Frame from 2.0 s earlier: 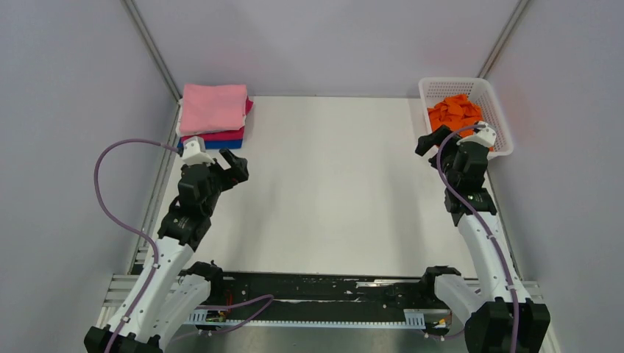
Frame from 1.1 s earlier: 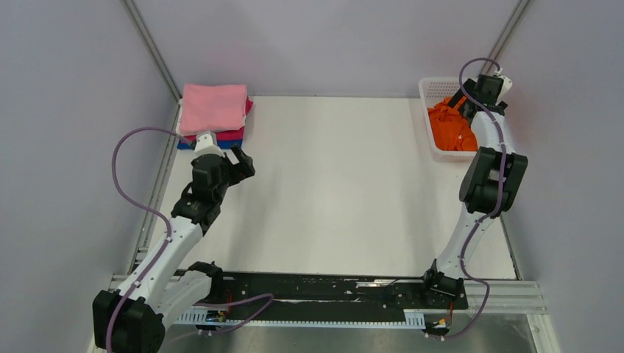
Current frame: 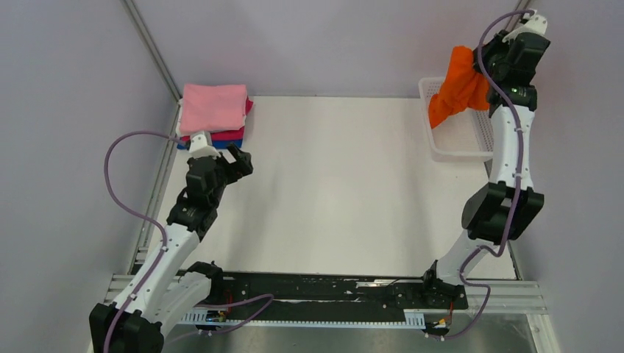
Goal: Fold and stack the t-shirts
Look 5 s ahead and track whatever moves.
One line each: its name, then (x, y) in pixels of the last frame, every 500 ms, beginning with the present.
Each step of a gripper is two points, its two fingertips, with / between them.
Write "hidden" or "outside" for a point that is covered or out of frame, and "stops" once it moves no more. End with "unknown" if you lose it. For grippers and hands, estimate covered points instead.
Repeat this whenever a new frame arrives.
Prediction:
orange t-shirt: (462, 90) (382, 98) (350, 166) (336, 194) (336, 194) (336, 191) (333, 175) (326, 171) (323, 184) (322, 197) (322, 201)
robot's left gripper: (223, 163)/(248, 154) (222, 164)/(246, 154) (226, 173)/(250, 163) (262, 214)/(287, 211) (282, 227)/(291, 227) (291, 216)/(291, 216) (250, 144)/(250, 144) (201, 123)/(201, 123) (227, 162)/(251, 155) (255, 188)/(282, 184) (267, 246)/(288, 248)
robot's right gripper: (477, 52)/(478, 52) (394, 48)/(395, 48) (382, 152)/(406, 157) (398, 163)/(422, 176) (402, 192)/(423, 207) (394, 204)/(395, 205) (439, 135)/(440, 136) (461, 133)/(463, 133) (411, 178)/(433, 195) (372, 181)/(398, 190) (359, 198)/(377, 200)

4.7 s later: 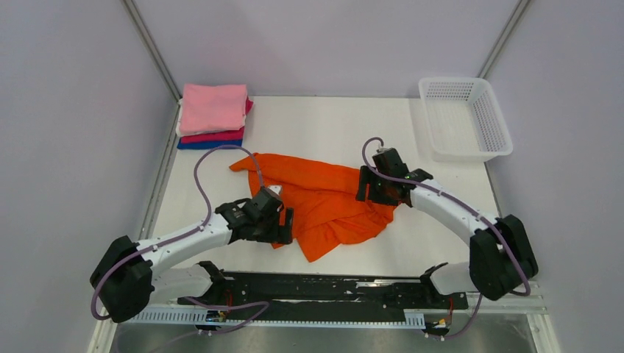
orange t-shirt: (322, 201) (322, 201) (323, 201) (329, 192) (338, 181) (331, 180) (344, 205) (333, 210) (334, 198) stops
robot's left gripper: (266, 237)/(291, 239) (274, 242)/(287, 243) (275, 232)/(275, 232) (266, 228)/(266, 228) (226, 152)/(226, 152) (152, 124)/(152, 124) (203, 110)/(203, 110) (248, 149)/(248, 149) (255, 130)/(259, 128) (258, 132)/(279, 125) (279, 167)/(300, 162)
robot's right gripper: (358, 198)/(379, 201) (362, 198)/(379, 200) (376, 193)/(386, 195) (388, 188)/(389, 188) (440, 136)/(441, 136) (542, 129)/(544, 129) (503, 86)/(504, 87) (417, 129)/(418, 129) (401, 116)/(403, 117) (380, 111)/(404, 120) (365, 129)/(387, 140)

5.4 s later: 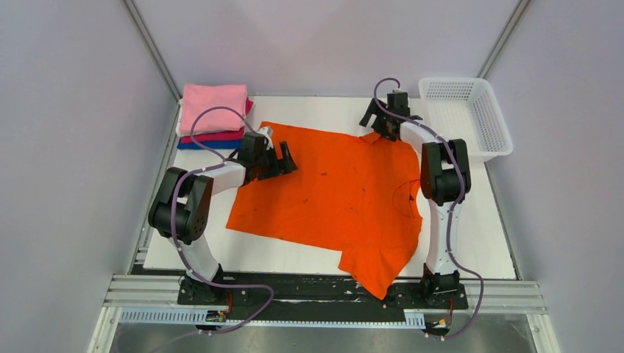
orange t-shirt: (334, 195) (333, 194) (333, 194) (332, 191) (333, 183) stops
robot's left gripper: (276, 174)/(297, 168) (272, 174)/(293, 169) (264, 165)/(287, 160) (255, 171)/(276, 163) (252, 160)/(273, 151) (243, 161)/(269, 154) (224, 230)/(243, 218) (233, 219)/(242, 211) (241, 212)/(241, 212) (238, 211)/(238, 211) (238, 217)/(238, 217)
robot's right gripper: (362, 124)/(382, 134) (358, 99)/(376, 110) (373, 112)/(396, 123) (378, 157)/(402, 168) (378, 132)/(401, 143) (381, 130)/(406, 141) (388, 152)/(413, 165) (387, 153)/(412, 166) (390, 165)/(416, 177) (373, 241)/(391, 245) (379, 257)/(391, 259)

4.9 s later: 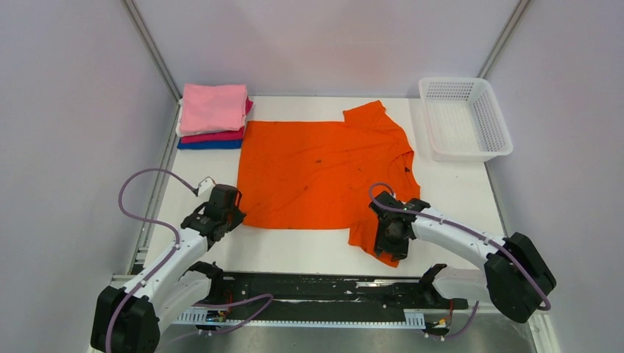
orange t-shirt: (334, 177) (332, 181) (331, 179) (331, 168) (330, 164) (330, 163) (330, 162) (331, 159) (332, 165) (335, 183) (335, 198)
robot's left gripper: (238, 216)/(238, 216) (236, 220)/(236, 220) (240, 217)/(240, 217) (238, 197)/(238, 197) (241, 182)/(241, 182) (230, 179)/(247, 160) (253, 180)/(271, 165) (252, 188)/(271, 174) (258, 182)/(277, 169) (256, 205)/(276, 193) (243, 211)/(265, 198)
robot's right gripper: (379, 256)/(391, 259) (384, 265)/(386, 265) (382, 232)/(383, 233) (388, 180)/(388, 180) (383, 159)/(384, 160) (369, 140)/(393, 149) (359, 162)/(383, 172) (365, 123)/(389, 131) (361, 155)/(385, 164) (371, 198)/(395, 212) (375, 195)/(399, 210)

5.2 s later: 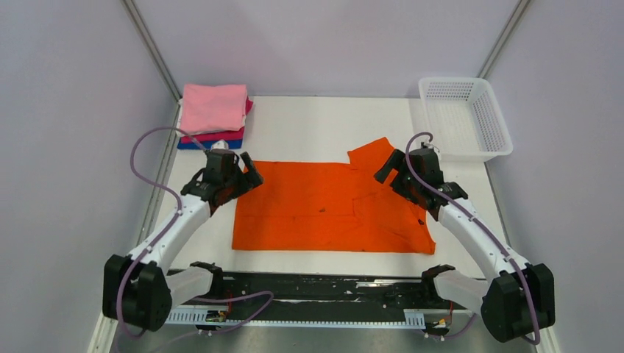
orange t-shirt: (335, 204) (335, 204) (335, 204) (335, 204) (335, 204) (335, 204) (336, 204) (336, 205) (334, 210) (333, 220) (333, 220)
robot's left gripper: (238, 192)/(261, 179) (237, 166)/(253, 159) (242, 165)/(255, 160) (247, 164)/(253, 162) (251, 163)/(251, 163) (252, 162)/(252, 162) (253, 165)/(253, 165) (256, 170)/(256, 170) (249, 178)/(249, 178) (241, 200)/(241, 200) (218, 218)/(241, 204)
robot's right gripper: (376, 175)/(400, 190) (376, 172)/(401, 184) (378, 173)/(404, 184) (381, 173)/(407, 184) (372, 141)/(396, 150) (368, 136)/(387, 140) (380, 144)/(381, 144) (382, 148)/(383, 148) (391, 169)/(392, 169) (398, 198)/(400, 199) (377, 222)/(403, 231)

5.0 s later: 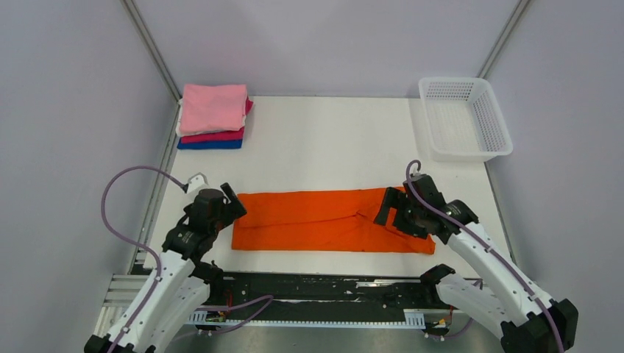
orange t-shirt: (333, 220) (333, 220) (333, 220) (333, 220) (332, 213) (330, 196) (330, 184) stops
robot's left gripper: (217, 217)/(241, 203) (253, 207)/(275, 198) (251, 208)/(273, 199) (256, 201)/(278, 193) (270, 219)/(291, 214) (290, 236)/(310, 234) (328, 234)/(346, 236) (300, 226)/(322, 232) (281, 247)/(299, 251) (286, 251)/(299, 255) (289, 249)/(295, 251)
robot's right gripper: (376, 221)/(404, 230) (367, 198)/(394, 207) (354, 218)/(378, 224) (351, 235)/(377, 238) (372, 212)/(394, 229) (362, 140)/(381, 155) (342, 108)/(358, 119) (350, 111)/(372, 118) (343, 200)/(368, 207) (332, 249)/(354, 249) (336, 261)/(349, 261)

